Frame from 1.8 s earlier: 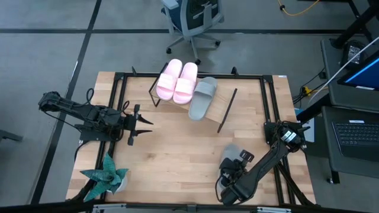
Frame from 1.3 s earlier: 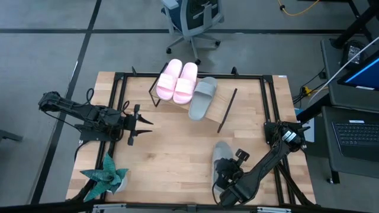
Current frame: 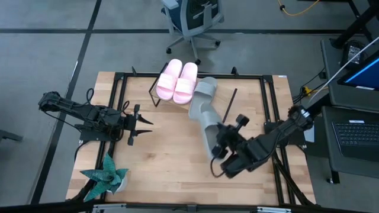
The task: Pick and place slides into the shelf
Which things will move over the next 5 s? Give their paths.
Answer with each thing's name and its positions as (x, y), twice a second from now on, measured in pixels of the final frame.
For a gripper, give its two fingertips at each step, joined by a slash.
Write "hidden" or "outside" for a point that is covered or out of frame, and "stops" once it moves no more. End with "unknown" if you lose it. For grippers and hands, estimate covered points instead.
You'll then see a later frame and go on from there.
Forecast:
gray slide sandal: (211, 131) (216, 116) (219, 106) (218, 103) (217, 102) (219, 102) stops
robot's right gripper: (218, 124)/(218, 124) (224, 105)/(224, 105) (225, 100)/(226, 100) (224, 99)/(224, 99) (224, 96)/(225, 96) (227, 96)/(227, 95) (228, 95)/(228, 95) (228, 97)/(228, 97) (226, 100)/(228, 98) (222, 102)/(227, 97) (217, 99)/(223, 94)

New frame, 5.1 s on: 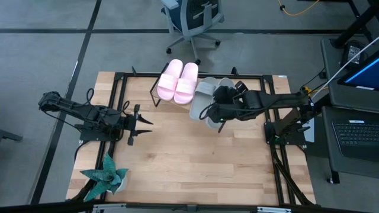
robot's left gripper: (154, 125)/(153, 131) (154, 125)/(153, 131) (154, 125)/(153, 131) (151, 115)/(150, 122) (155, 111)/(154, 117) (156, 109)/(156, 115) stops
robot's right gripper: (216, 99)/(222, 93) (215, 107)/(220, 101) (215, 110)/(220, 104) (222, 106)/(227, 99) (228, 97)/(234, 90) (226, 96)/(230, 89) (221, 107)/(224, 100) (220, 103)/(224, 96) (218, 105)/(222, 98) (222, 98)/(224, 94) (223, 92)/(224, 91)

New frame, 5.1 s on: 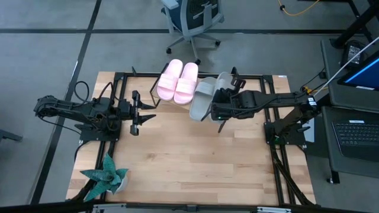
gray slide sandal: (221, 98) (223, 95) (222, 97) (224, 95) (226, 93) (236, 103) (229, 99) (227, 97) (225, 97) (225, 99) (223, 100)
robot's right gripper: (224, 91)/(224, 91) (227, 87)/(227, 87) (224, 89)/(224, 89) (224, 91)/(224, 91) (231, 85)/(231, 85) (242, 95)/(242, 95) (234, 93)/(234, 93) (229, 90)/(229, 90) (229, 90)/(229, 90) (228, 92)/(228, 92) (224, 96)/(225, 95)

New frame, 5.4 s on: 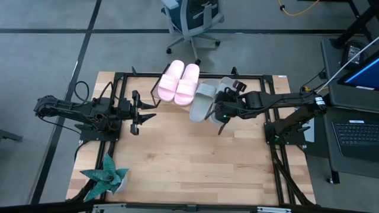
robot's left gripper: (156, 107)/(156, 114) (156, 107)/(156, 114) (156, 107)/(156, 114) (156, 107)/(156, 114) (156, 107)/(156, 114) (156, 107)/(156, 114) (156, 108)/(156, 114) (156, 104)/(156, 110) (153, 99)/(154, 104) (146, 98)/(148, 103) (148, 99)/(149, 104)
robot's right gripper: (222, 98)/(224, 95) (216, 106)/(219, 99) (215, 110)/(217, 105) (215, 108)/(215, 108) (212, 112)/(212, 112) (210, 108)/(210, 108) (214, 100)/(214, 100) (222, 117)/(222, 117) (233, 121)/(233, 121) (234, 123)/(234, 122) (232, 128)/(232, 127)

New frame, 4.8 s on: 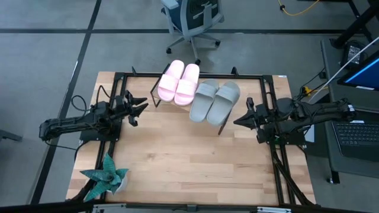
robot's left gripper: (148, 99)/(149, 104) (147, 98)/(148, 102) (147, 98)/(149, 103) (149, 101)/(151, 106) (152, 109)/(153, 114) (152, 115)/(152, 120) stops
robot's right gripper: (234, 123)/(234, 123) (240, 127)/(240, 127) (243, 131)/(243, 130) (242, 133)/(241, 133) (240, 137)/(239, 137) (240, 140)/(240, 139) (240, 137)/(239, 137) (237, 129)/(237, 128) stops

